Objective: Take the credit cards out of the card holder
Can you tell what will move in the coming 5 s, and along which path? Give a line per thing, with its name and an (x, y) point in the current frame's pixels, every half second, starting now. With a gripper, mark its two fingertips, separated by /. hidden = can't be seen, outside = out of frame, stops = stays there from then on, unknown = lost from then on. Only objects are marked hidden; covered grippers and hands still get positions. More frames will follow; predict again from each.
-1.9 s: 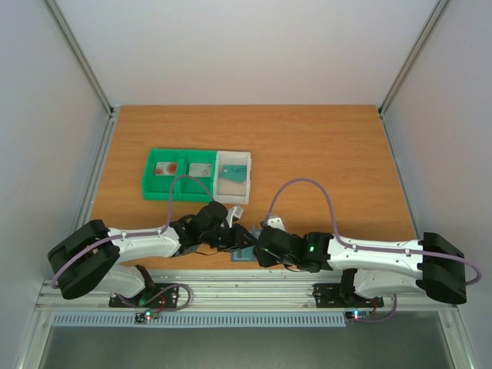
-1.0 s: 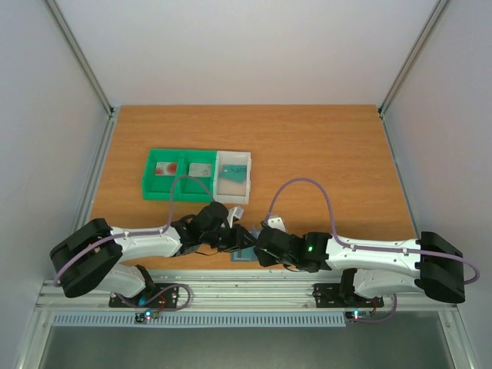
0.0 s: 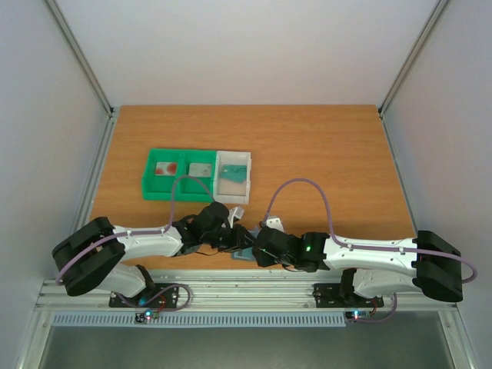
blue card holder: (252, 244) (252, 244) (255, 243) (259, 243) (261, 242) (262, 241) (262, 241) (261, 241) (255, 242) (251, 242) (251, 242)
robot's left gripper: (255, 245)/(259, 244) (255, 245)/(259, 244) (255, 245)/(259, 244) (254, 245)/(259, 244) (257, 244)/(259, 244) (259, 243)/(259, 243) (255, 242)/(261, 241) (247, 239)/(255, 236) (238, 241)/(250, 237) (233, 240)/(246, 234) (233, 242)/(246, 235)
robot's right gripper: (254, 256)/(265, 248) (253, 256)/(264, 248) (256, 256)/(266, 249) (261, 254)/(270, 248) (256, 254)/(265, 248) (263, 251)/(265, 249) (268, 245)/(273, 241) (263, 245)/(267, 243) (250, 248)/(254, 247) stops

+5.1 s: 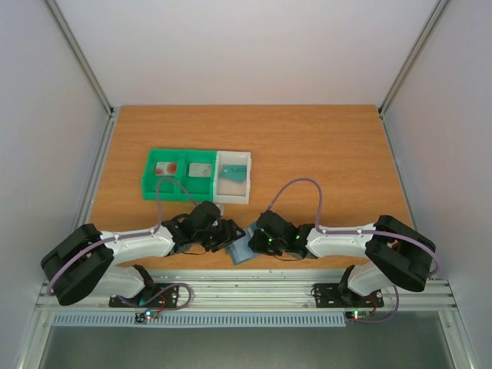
robot's left gripper: (233, 241)/(246, 234) (241, 237)/(254, 231) (250, 235)/(261, 229) (253, 237)/(264, 231) (263, 236)/(273, 231) (251, 227)/(261, 221) (255, 231)/(265, 225) (266, 231)/(275, 226) (241, 232)/(252, 225) (236, 236)/(247, 229) (237, 236)/(249, 229)
robot's right gripper: (249, 248)/(253, 247) (248, 248)/(253, 247) (249, 249)/(255, 248) (256, 247)/(265, 245) (271, 242)/(279, 239) (247, 250)/(253, 246) (260, 246)/(268, 242) (252, 250)/(258, 245) stops

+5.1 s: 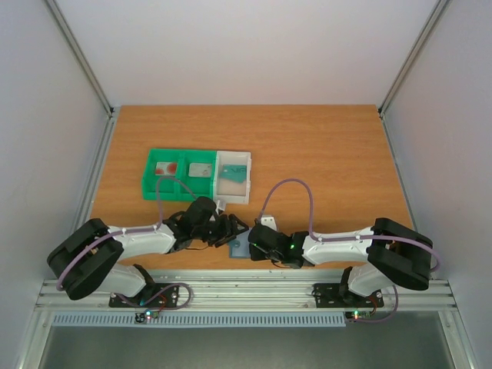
robot's left gripper: (238, 236)/(250, 229) (238, 236)/(250, 229) (236, 236)/(249, 230) (241, 235)/(253, 228) (250, 241)/(261, 235) (257, 238)/(268, 231) (266, 238)/(277, 232) (271, 240)/(282, 234) (254, 227)/(265, 220) (246, 231)/(258, 223) (245, 233)/(257, 227)
robot's right gripper: (250, 249)/(255, 246) (250, 248)/(255, 246) (250, 248)/(255, 246) (250, 248)/(255, 246) (254, 249)/(259, 246) (262, 248)/(270, 244) (277, 243)/(285, 240) (271, 243)/(279, 239) (262, 248)/(268, 244) (258, 245)/(263, 243) (254, 243)/(257, 241)

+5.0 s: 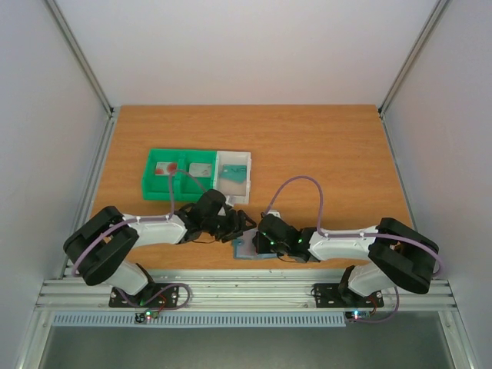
blue card holder: (257, 243) (257, 243) (257, 243) (257, 243) (257, 243) (257, 243) (259, 243) (264, 243) stops
robot's right gripper: (254, 243)/(257, 241) (254, 242)/(256, 241) (253, 242)/(257, 241) (253, 242)/(257, 241) (253, 242)/(257, 241) (253, 242)/(256, 241) (253, 242)/(257, 240) (258, 244)/(264, 241) (262, 245)/(269, 242) (262, 243)/(265, 242) (261, 243)/(264, 242)

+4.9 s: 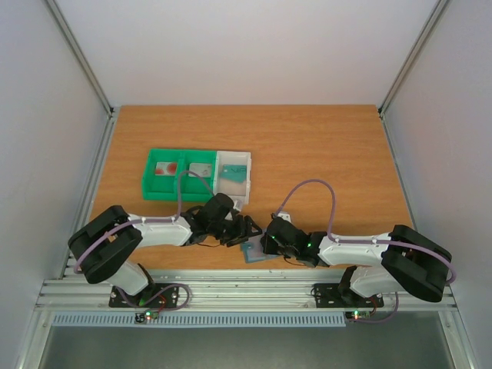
robot's left gripper: (250, 239)/(263, 233) (249, 239)/(262, 233) (248, 239)/(261, 233) (249, 239)/(262, 233) (254, 236)/(266, 229) (261, 237)/(272, 228) (263, 238)/(273, 230) (263, 239)/(274, 231) (264, 237)/(275, 229) (248, 236)/(262, 229) (249, 238)/(263, 231)
robot's right gripper: (261, 243)/(264, 242) (261, 243)/(264, 242) (261, 243)/(264, 242) (261, 243)/(263, 242) (263, 241)/(266, 240) (262, 241)/(266, 239) (264, 243)/(269, 241) (268, 244)/(275, 241) (268, 250)/(273, 247) (266, 247)/(268, 246) (266, 247)/(268, 246)

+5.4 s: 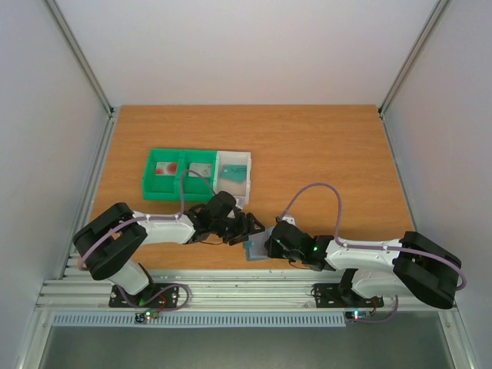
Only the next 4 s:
robot's right gripper: (265, 247)/(268, 246) (266, 248)/(272, 246) (261, 252)/(274, 245) (256, 254)/(272, 245) (260, 253)/(273, 246) (271, 250)/(283, 244) (285, 244)/(296, 239) (283, 237)/(290, 234) (273, 243)/(278, 240)

